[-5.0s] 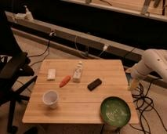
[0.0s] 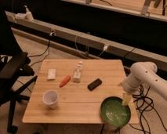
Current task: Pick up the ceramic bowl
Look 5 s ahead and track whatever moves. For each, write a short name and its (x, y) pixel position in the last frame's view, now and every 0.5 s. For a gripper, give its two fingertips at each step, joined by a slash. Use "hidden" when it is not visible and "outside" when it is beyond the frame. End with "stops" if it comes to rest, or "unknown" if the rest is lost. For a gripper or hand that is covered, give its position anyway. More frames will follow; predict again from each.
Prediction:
green ceramic bowl: (115, 112) (115, 112) (115, 112) (116, 112) (117, 113) (118, 115) (119, 116) (120, 117) (121, 118) (121, 119) (122, 120)
robot gripper: (123, 106)/(118, 85) (122, 104)/(118, 89) (121, 103)/(118, 94) (120, 103)/(118, 96) (120, 103)/(118, 97) (120, 104)/(118, 98) (120, 104)/(118, 99) (120, 104)/(118, 100) (120, 104)/(118, 101) (120, 105)/(118, 102) (120, 105)/(118, 103)

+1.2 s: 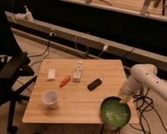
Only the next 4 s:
green ceramic bowl: (115, 112) (116, 113) (117, 114) (118, 115) (119, 116) (120, 117) (121, 118) (122, 119) (122, 119)
robot gripper: (121, 103)/(118, 96) (120, 103)/(118, 97) (120, 103)/(118, 98) (120, 104)/(118, 99) (120, 104)/(118, 100) (120, 104)/(118, 101) (120, 105)/(118, 102) (120, 105)/(118, 103) (119, 105)/(118, 103)

